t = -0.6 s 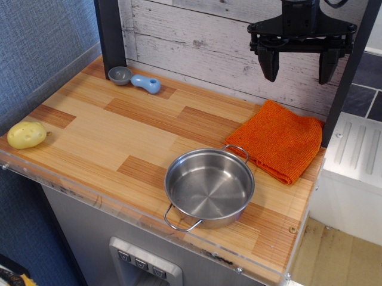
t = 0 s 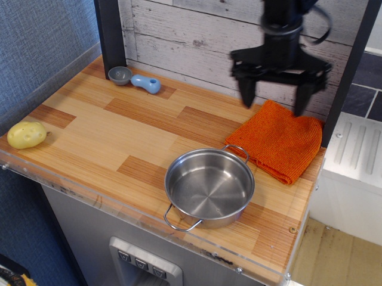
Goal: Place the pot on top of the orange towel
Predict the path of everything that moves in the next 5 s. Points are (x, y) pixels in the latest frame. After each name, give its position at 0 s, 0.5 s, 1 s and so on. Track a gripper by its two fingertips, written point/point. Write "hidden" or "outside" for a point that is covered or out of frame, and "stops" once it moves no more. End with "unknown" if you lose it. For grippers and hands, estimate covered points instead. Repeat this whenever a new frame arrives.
steel pot with two handles: (209, 188) (209, 188) (209, 188) (209, 188) (209, 188) (208, 188) (215, 175) (232, 143) (249, 111) (269, 117) (281, 129)
black robot gripper: (248, 108)/(297, 117) (211, 126)/(256, 138) (174, 143)/(215, 160) (147, 162)/(182, 180) (158, 176)/(182, 189) (163, 178)/(178, 188) (173, 170)/(183, 176) (190, 145)/(199, 149) (207, 121)/(215, 123) (228, 125)/(236, 126) (239, 137)/(252, 137)

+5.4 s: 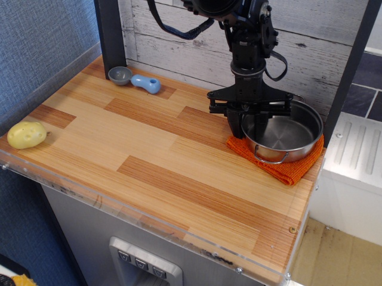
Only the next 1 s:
black robot gripper: (238, 138)/(258, 139) (233, 135)/(274, 136) (229, 119)/(274, 119)

